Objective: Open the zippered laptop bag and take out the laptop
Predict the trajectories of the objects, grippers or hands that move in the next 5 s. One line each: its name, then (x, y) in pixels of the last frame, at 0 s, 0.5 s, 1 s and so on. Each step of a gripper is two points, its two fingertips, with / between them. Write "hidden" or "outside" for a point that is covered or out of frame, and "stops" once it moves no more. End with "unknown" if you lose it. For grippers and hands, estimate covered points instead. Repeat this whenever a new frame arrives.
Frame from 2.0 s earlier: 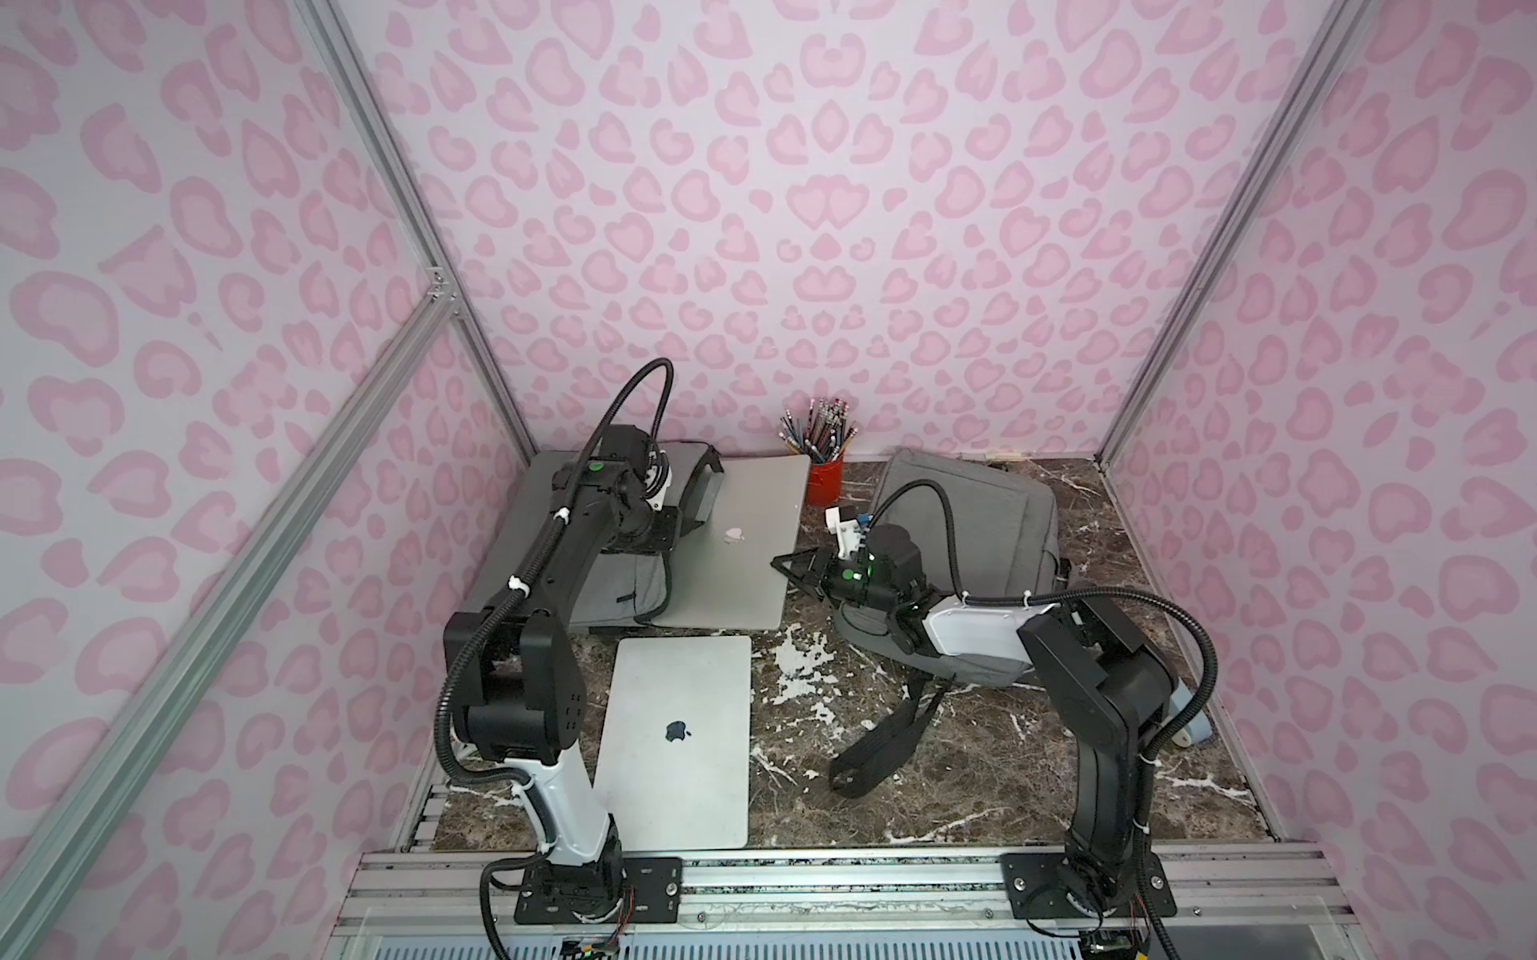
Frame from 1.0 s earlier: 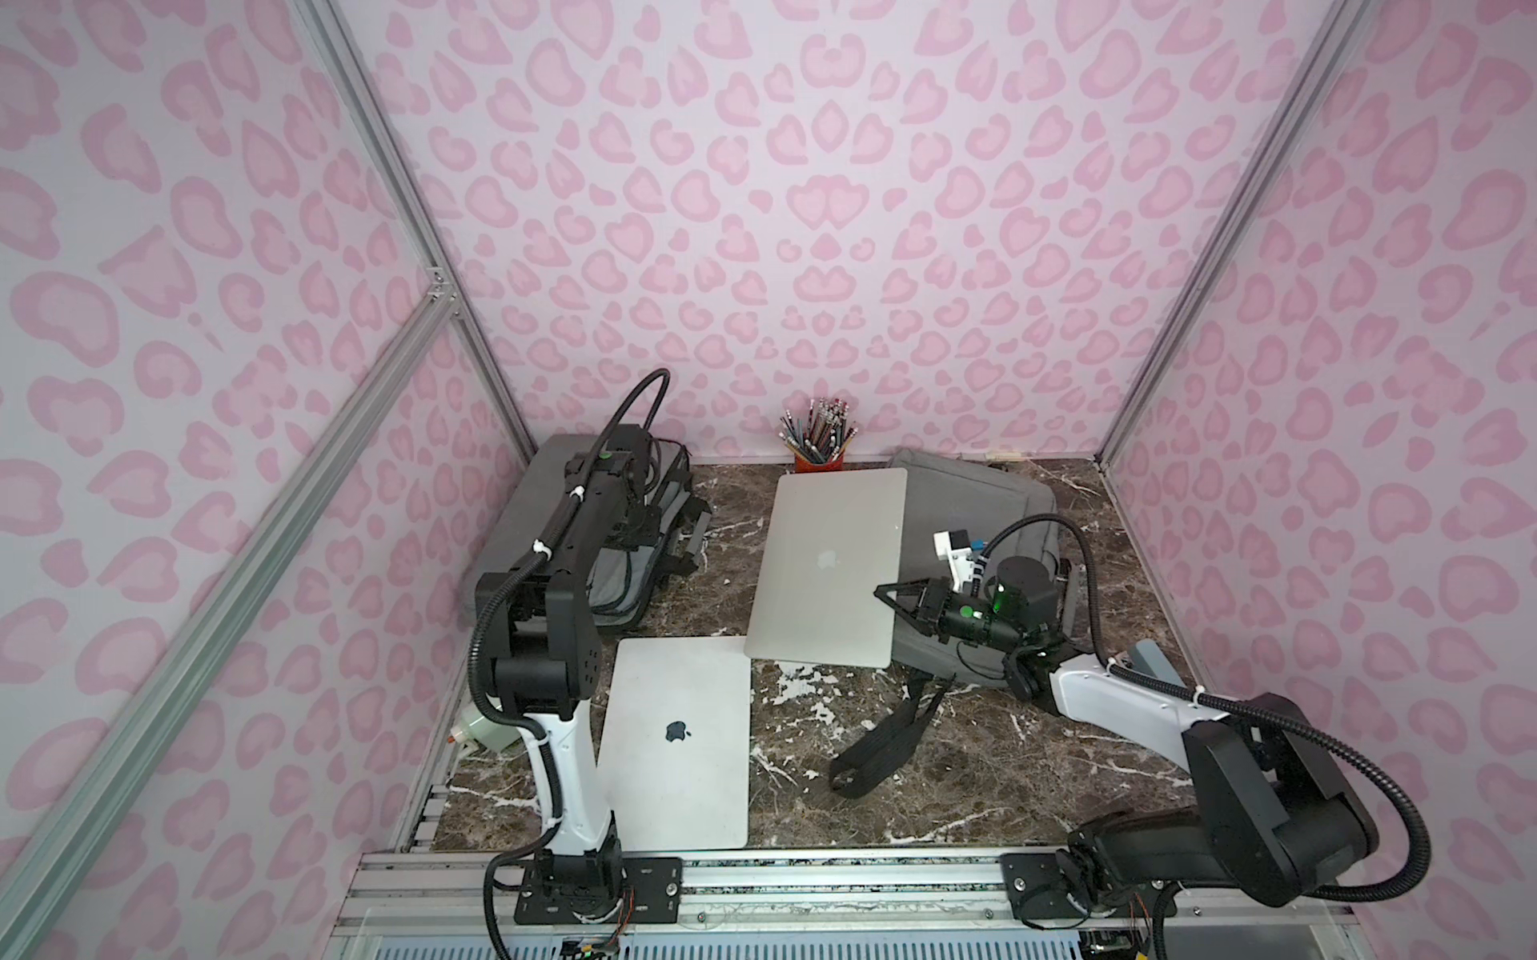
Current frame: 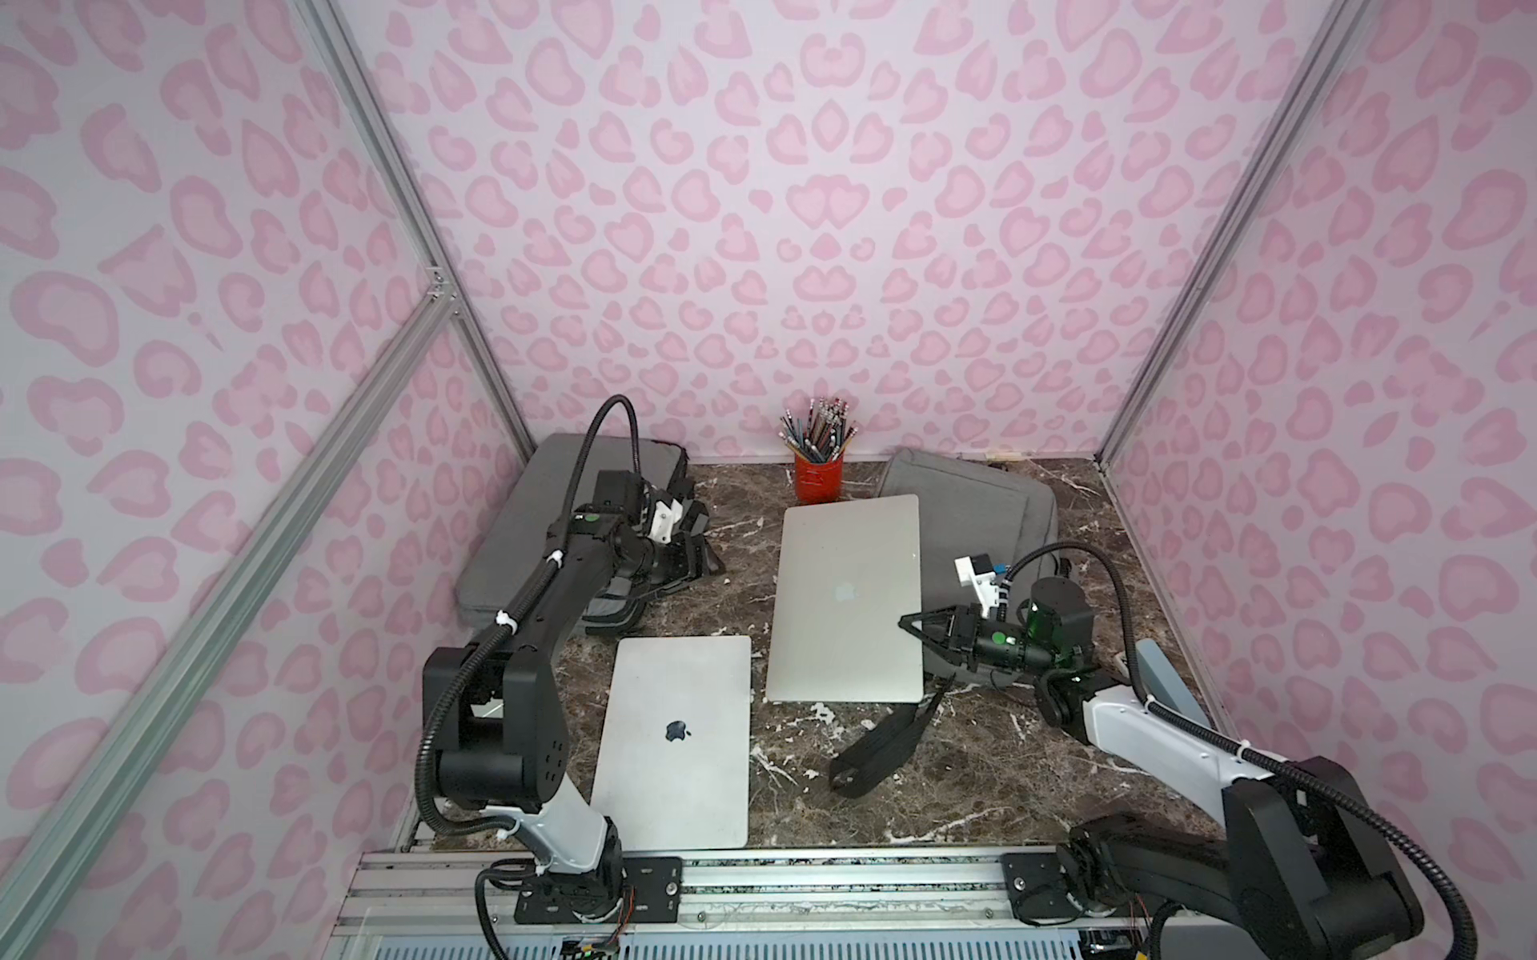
silver laptop: (845, 598) (843, 583) (840, 568) (835, 559) (822, 569) (808, 580) (796, 595) (789, 628) (784, 647) (796, 679) (817, 698)
robot's left gripper: (690, 585)/(724, 570) (763, 577)/(781, 561) (784, 558)/(790, 550) (788, 550)/(792, 544) (790, 544)/(793, 540) (761, 547)/(763, 544) (749, 584)/(751, 580) (746, 616)/(749, 612) (743, 631)/(747, 627) (755, 664)/(759, 661) (775, 691)/(779, 688)
robot's right gripper: (902, 621)/(903, 622) (901, 605)/(901, 607) (899, 590)/(899, 592) (898, 584)/(898, 586) (896, 585)/(895, 588) (903, 570)/(917, 578) (972, 622)/(1010, 637) (1001, 638)/(1033, 663) (1020, 647)/(1022, 649) (1068, 630)/(1069, 630) (1068, 633)/(1069, 633)

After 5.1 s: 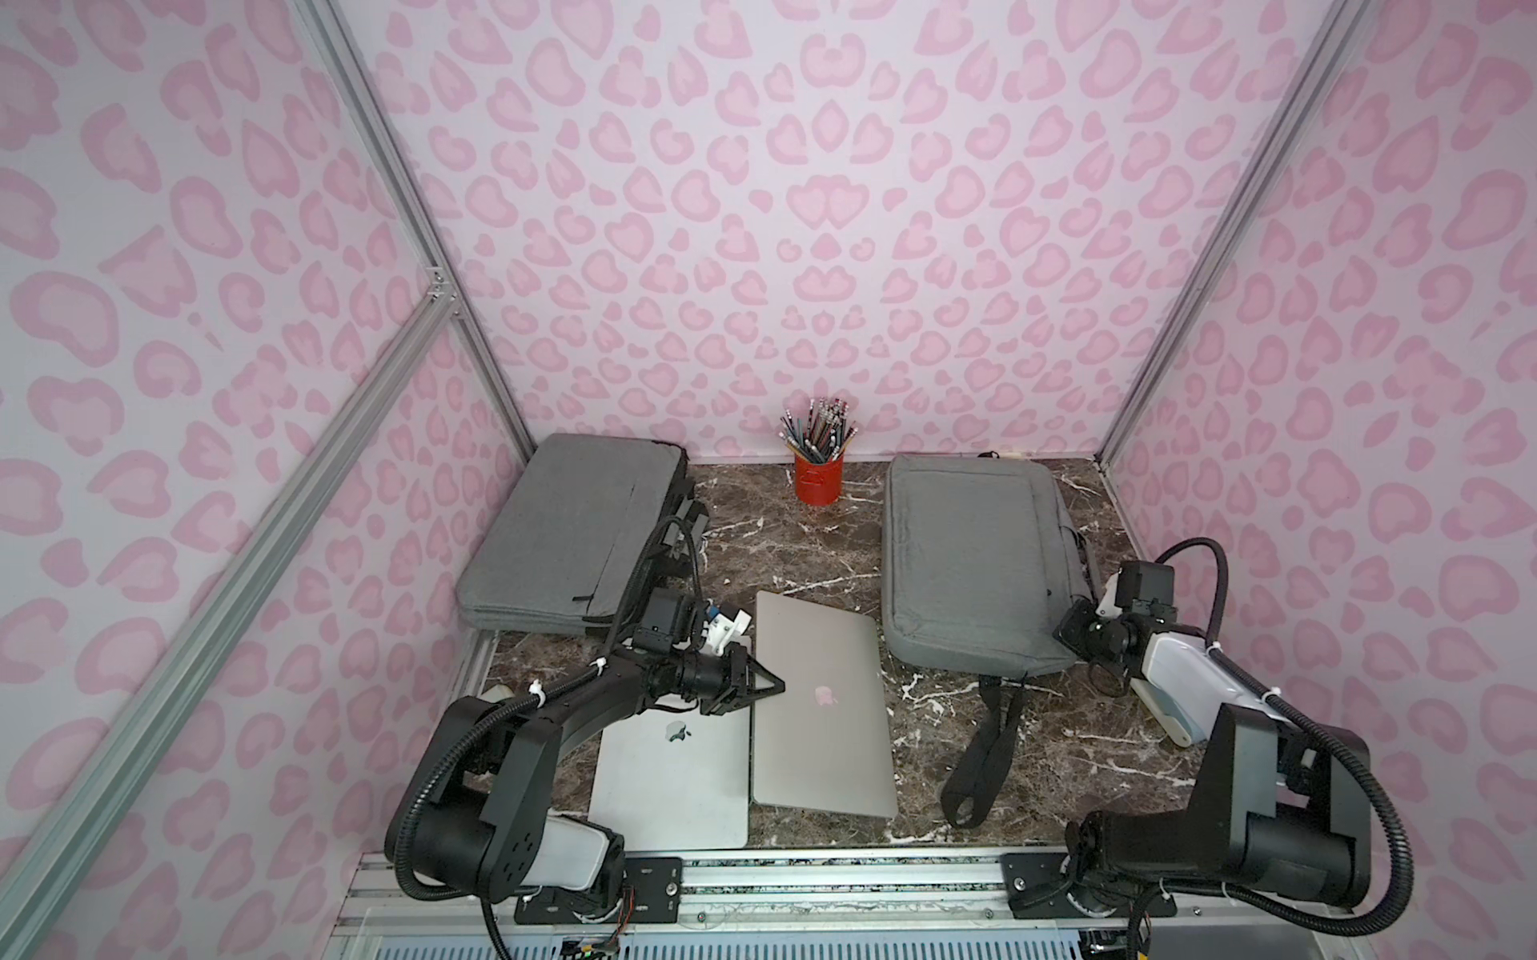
silver laptop: (821, 701) (833, 707) (831, 714) (829, 719) (828, 720) (827, 720) (826, 720) (827, 724) (830, 738) (831, 751) (831, 751)
robot's left gripper: (779, 694)/(783, 690) (788, 702)/(792, 699) (775, 713)/(786, 707) (759, 719)/(777, 710) (749, 702)/(773, 693) (752, 637)/(778, 631) (790, 617)/(813, 614) (830, 621)/(845, 620) (852, 633)/(862, 634) (850, 631)/(871, 630) (864, 618)/(890, 611)
robot's right gripper: (1066, 634)/(1067, 634) (1074, 632)/(1074, 633) (1075, 634)/(1075, 634) (1070, 638)/(1070, 638) (1067, 639)/(1067, 640) (1065, 640)/(1065, 640) (1052, 639)/(1053, 639) (1060, 631)/(1061, 631) (1066, 623)/(1066, 623) (1060, 621)/(1060, 621) (1030, 623)/(1031, 623)

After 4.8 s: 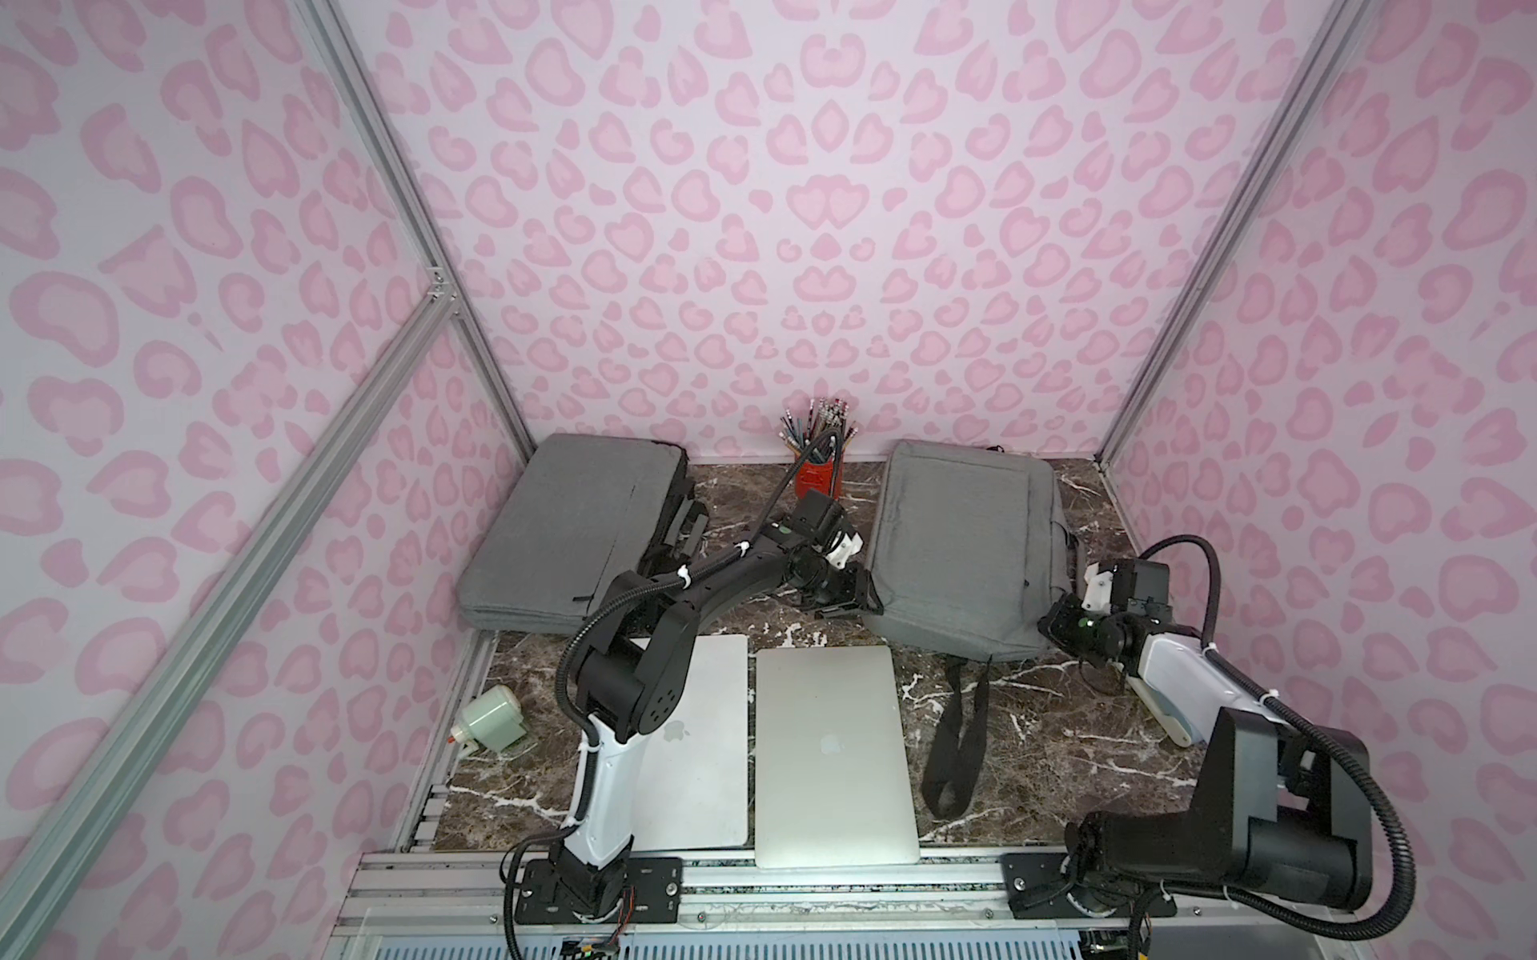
robot's left gripper: (859, 617)/(883, 612) (867, 614)/(886, 608) (864, 582)/(871, 580) (853, 561)/(873, 557) (829, 578)/(856, 575) (861, 643)/(891, 641) (877, 640)/(899, 638) (856, 624)/(864, 624) (845, 591)/(852, 591) (807, 589)/(832, 590) (828, 633)/(858, 625)
robot's right gripper: (1040, 623)/(1041, 623) (1026, 624)/(1026, 624) (986, 635)/(986, 635) (944, 635)/(944, 635) (936, 624)/(936, 624) (933, 623)/(933, 623) (932, 623)/(933, 623) (941, 615)/(941, 615) (923, 599)/(923, 599) (907, 607)/(907, 608) (903, 607)/(903, 607)

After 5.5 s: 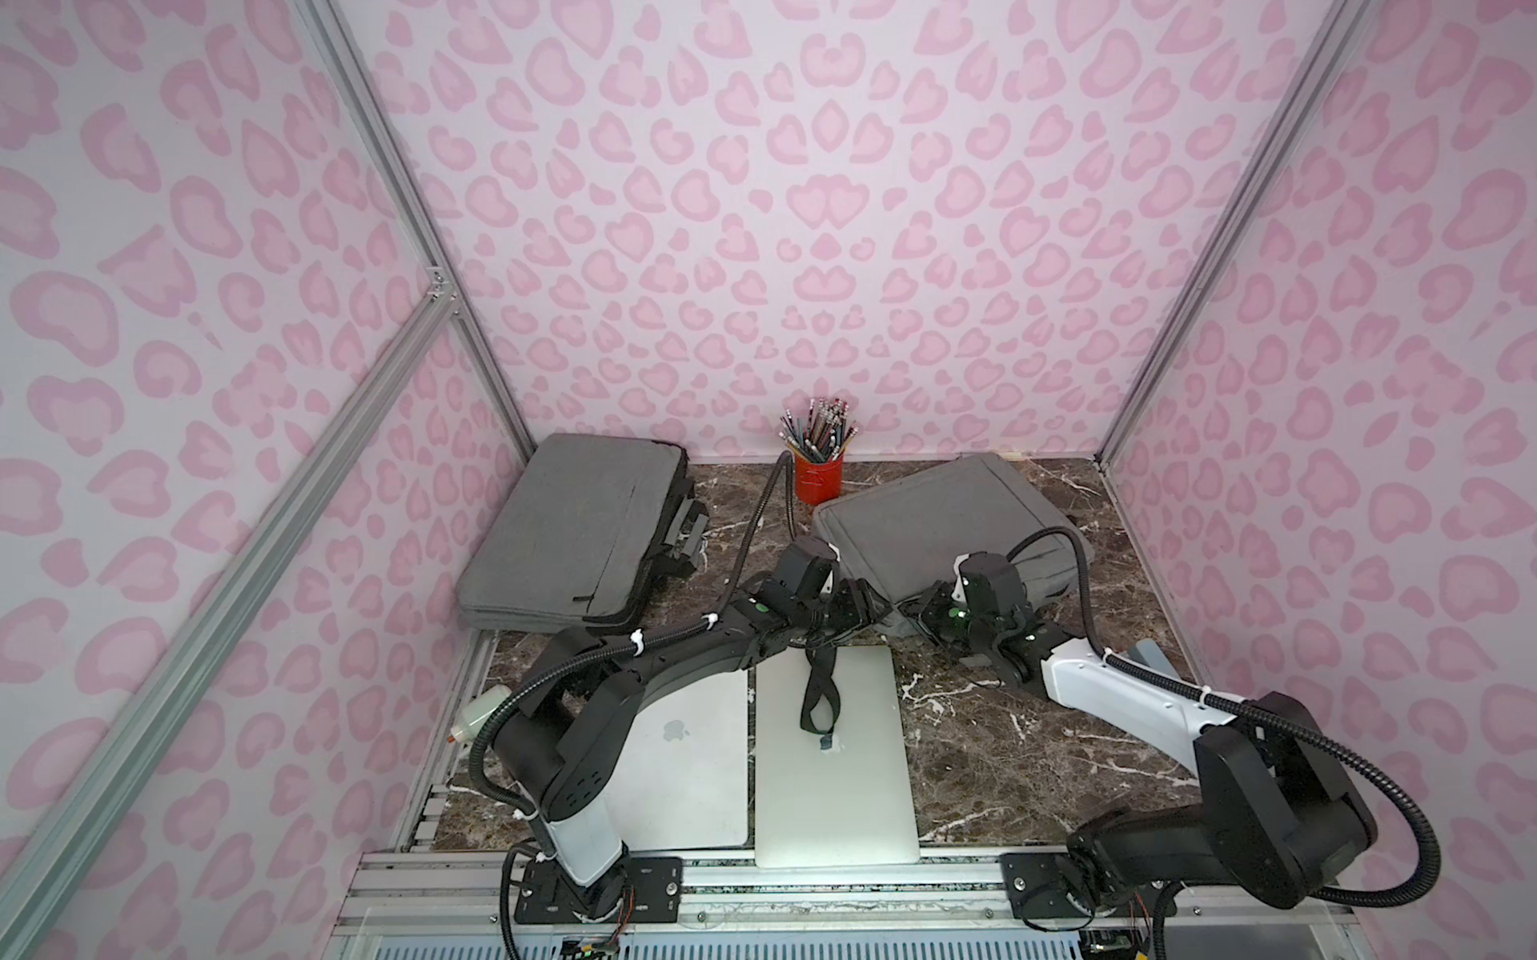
grey laptop bag with shoulder strap: (949, 545) (949, 545) (946, 540) (943, 545) (941, 551) (939, 558) (932, 562) (923, 566) (913, 569) (903, 569) (900, 569)
robot's left gripper: (861, 624)/(890, 608) (877, 619)/(892, 610) (876, 601)/(878, 601) (852, 596)/(853, 596) (834, 594)/(836, 594) (828, 587)/(830, 587) (810, 585)/(824, 584) (782, 547)/(819, 551) (847, 560)/(885, 581) (932, 600)/(961, 638) (951, 608)/(973, 642)
robot's right gripper: (901, 608)/(901, 608) (900, 615)/(900, 615) (936, 593)/(957, 609) (1053, 592)/(1081, 613) (1045, 581)/(1063, 598) (1050, 591)/(1050, 591) (1033, 617)/(1033, 617) (1025, 630)/(1025, 631) (1020, 615)/(1021, 615) stops

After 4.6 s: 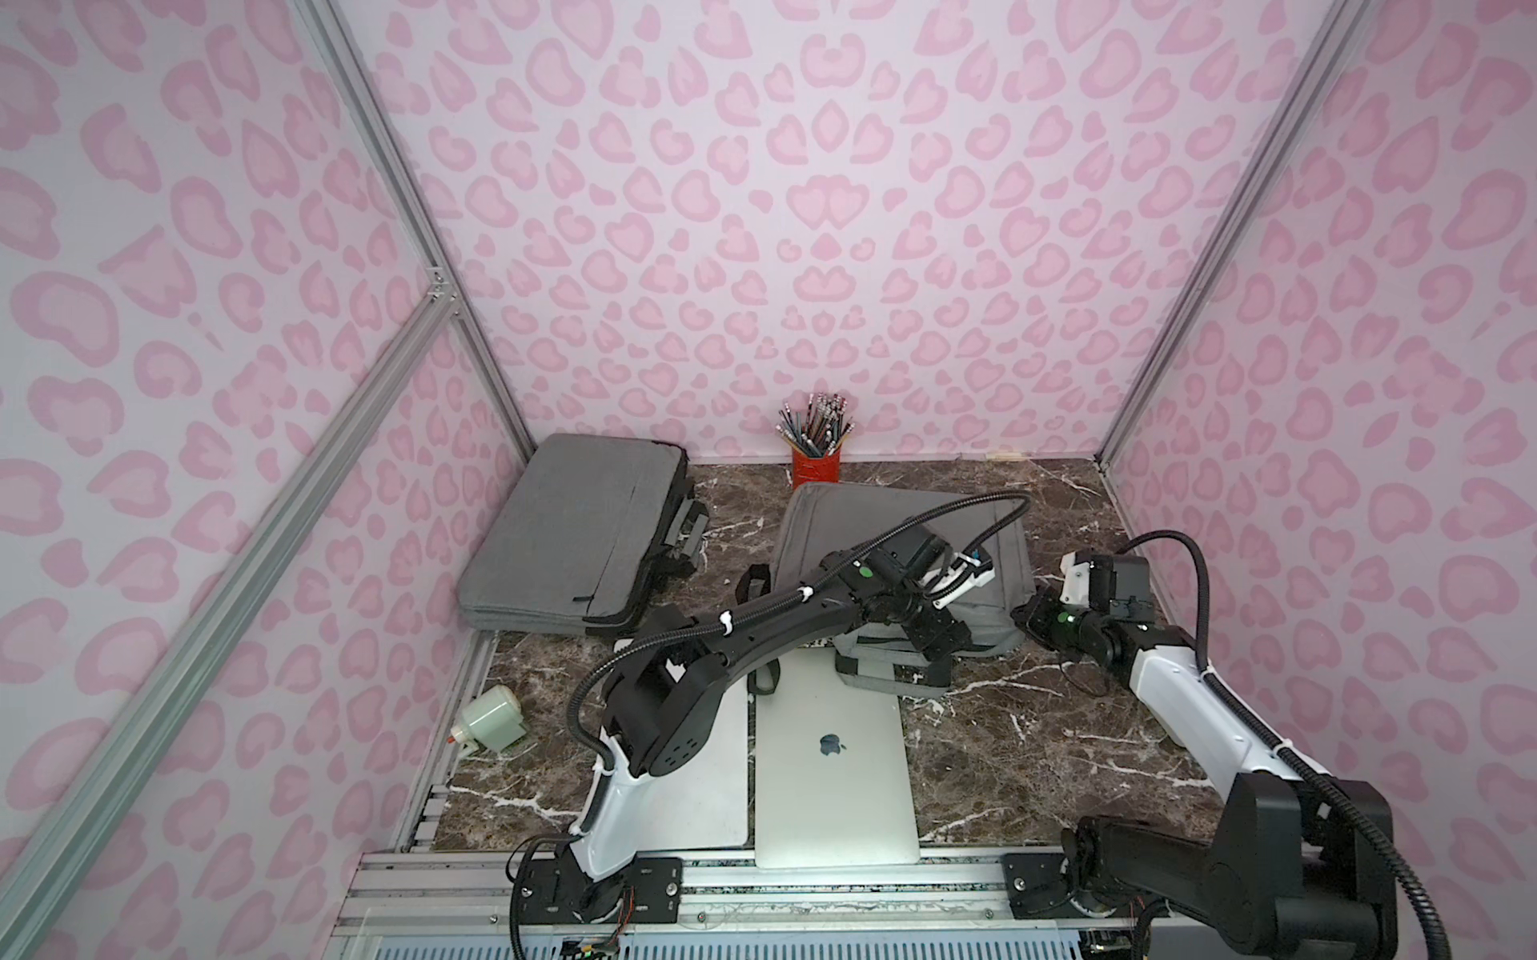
grey laptop bag with shoulder strap: (901, 569) (900, 569) (895, 569) (888, 571) (878, 565) (872, 563) stops
robot's left gripper: (941, 605)/(969, 645) (951, 610)/(971, 642) (960, 627)/(962, 629) (947, 616)/(949, 618) (940, 600)/(941, 602) (929, 601)/(930, 604) stops
robot's right gripper: (1013, 613)/(1013, 613) (1008, 615)/(1008, 615) (1004, 620)/(1009, 624) (1050, 621)/(1073, 636) (1022, 624)/(1042, 631) (1003, 616)/(1013, 619) (993, 617)/(1003, 619) (986, 612)/(994, 613) stops

